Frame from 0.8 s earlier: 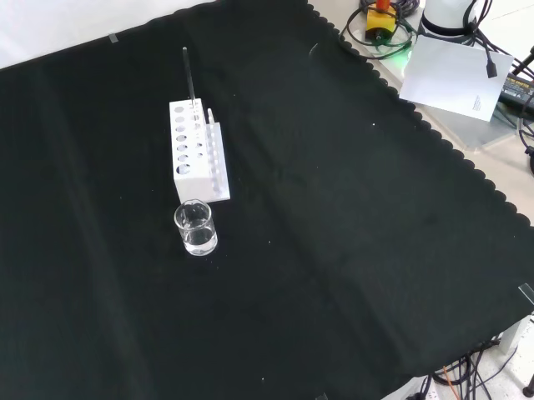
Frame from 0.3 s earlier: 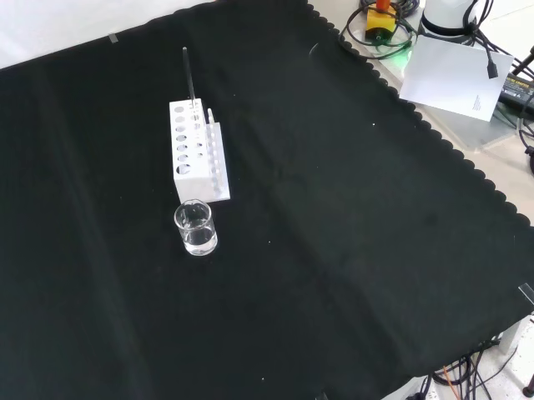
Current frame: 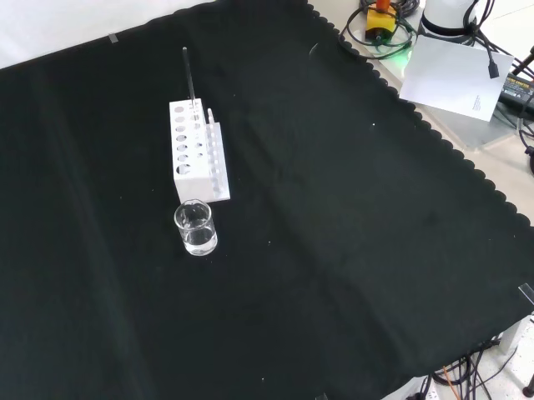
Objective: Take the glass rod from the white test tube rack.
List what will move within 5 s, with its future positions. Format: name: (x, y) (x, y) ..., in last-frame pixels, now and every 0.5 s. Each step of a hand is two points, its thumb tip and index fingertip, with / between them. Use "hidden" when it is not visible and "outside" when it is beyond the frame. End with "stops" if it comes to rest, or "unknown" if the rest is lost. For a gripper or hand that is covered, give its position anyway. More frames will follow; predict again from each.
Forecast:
white five-fingered robot hand: outside outside outside outside outside outside (218, 23)/(165, 15) (213, 48)/(162, 44) (208, 59)/(159, 57) (203, 61)/(156, 59) (203, 60)/(163, 60)

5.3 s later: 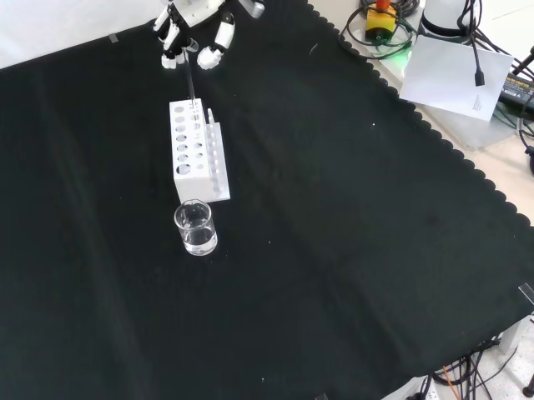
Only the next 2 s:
glass rod: (191, 89) (193, 89) (192, 81) (187, 61) (188, 40)
white five-fingered robot hand: (204, 63)/(169, 64) (202, 65)/(178, 66) (199, 55)/(183, 53) (193, 39)/(177, 36) outside

